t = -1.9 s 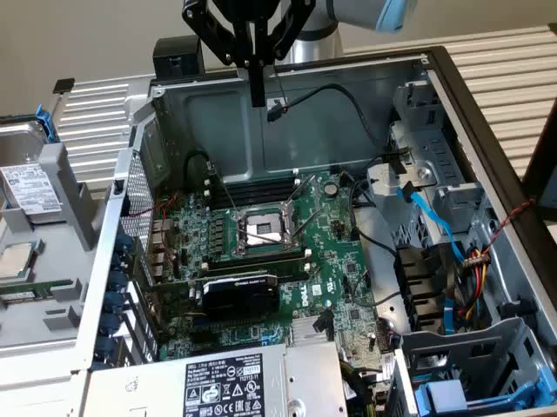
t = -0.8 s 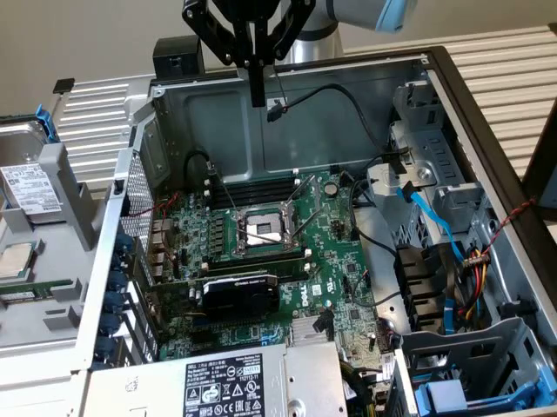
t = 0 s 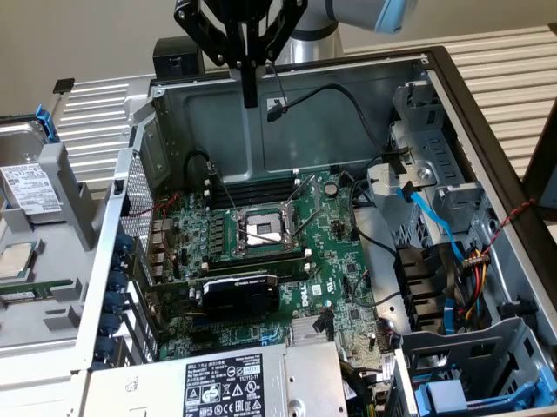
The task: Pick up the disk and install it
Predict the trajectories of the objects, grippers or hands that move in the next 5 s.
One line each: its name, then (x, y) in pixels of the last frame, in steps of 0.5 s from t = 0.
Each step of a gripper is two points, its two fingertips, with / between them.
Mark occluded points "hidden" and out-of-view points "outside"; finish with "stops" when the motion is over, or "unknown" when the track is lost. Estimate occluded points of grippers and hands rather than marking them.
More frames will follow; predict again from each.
black robot gripper: (247, 107)/(254, 107) (230, 109)/(237, 108) (209, 111)/(216, 110) (186, 113)/(193, 112) (175, 108)/(182, 107) (165, 104)/(172, 103) (154, 99)/(161, 98) (144, 98)/(151, 97) (133, 99)/(140, 99) (121, 101)/(128, 100) (110, 102)/(117, 102)

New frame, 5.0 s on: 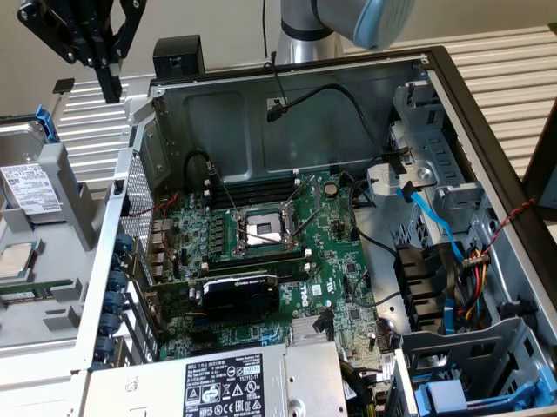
black robot gripper: (110, 102)/(117, 102) (93, 105)/(100, 104) (77, 106)/(84, 105) (63, 107)/(70, 106) (49, 107)/(56, 106) (35, 107)/(42, 107) (23, 106)/(31, 105) (22, 98)/(30, 97) (8, 94)/(16, 93) outside outside

